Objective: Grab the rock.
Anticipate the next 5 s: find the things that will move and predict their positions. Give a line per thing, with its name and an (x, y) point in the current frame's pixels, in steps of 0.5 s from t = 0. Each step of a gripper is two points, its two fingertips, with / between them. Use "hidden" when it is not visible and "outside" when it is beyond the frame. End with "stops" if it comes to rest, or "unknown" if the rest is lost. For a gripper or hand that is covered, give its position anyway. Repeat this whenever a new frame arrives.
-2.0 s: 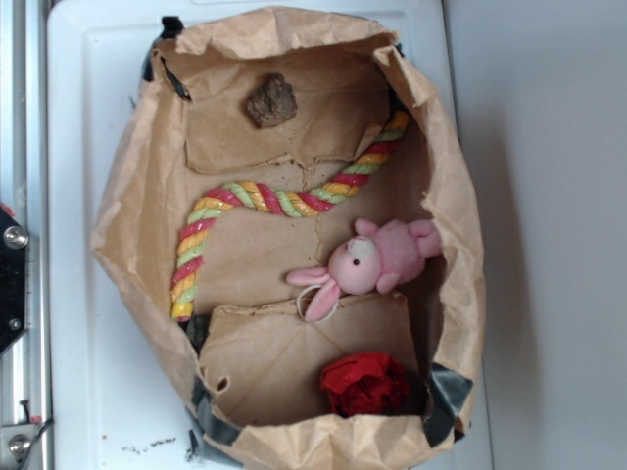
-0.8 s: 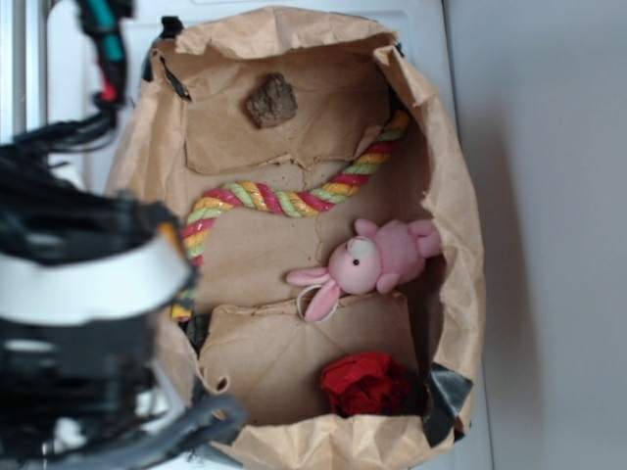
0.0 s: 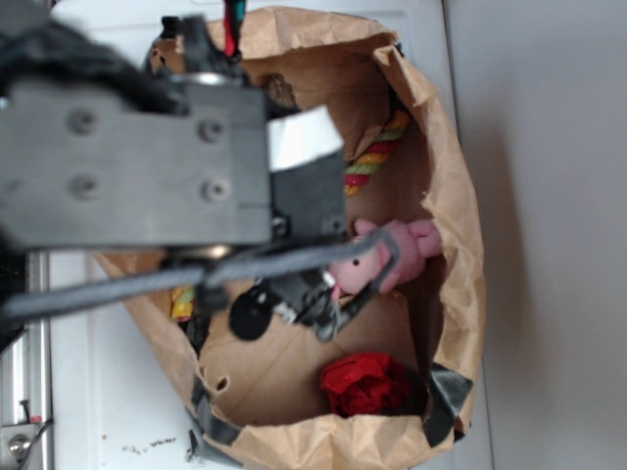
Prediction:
black robot gripper: (250, 157)/(313, 220) (245, 162)/(340, 185) (246, 164)/(348, 180) (247, 164)/(351, 178) (244, 155)/(346, 173) (241, 144)/(339, 166) (234, 132)/(332, 154) (227, 122)/(325, 142) (225, 119)/(321, 132) (227, 119)/(321, 126) (227, 115)/(321, 121)

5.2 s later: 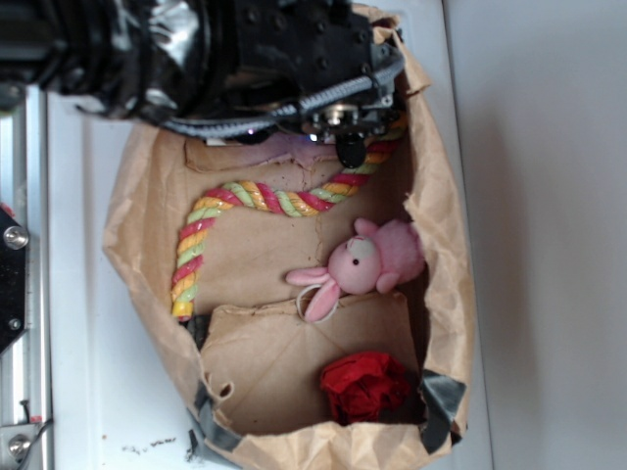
black robot gripper: (227, 114)/(321, 118) (221, 114)/(313, 118) (230, 115)/(321, 118) (238, 115)/(329, 118) (242, 114)/(331, 123) (239, 112)/(326, 126) (234, 110)/(320, 127) (222, 110)/(309, 130) (206, 121)/(294, 149) (199, 140)/(279, 181) (195, 152)/(263, 206)

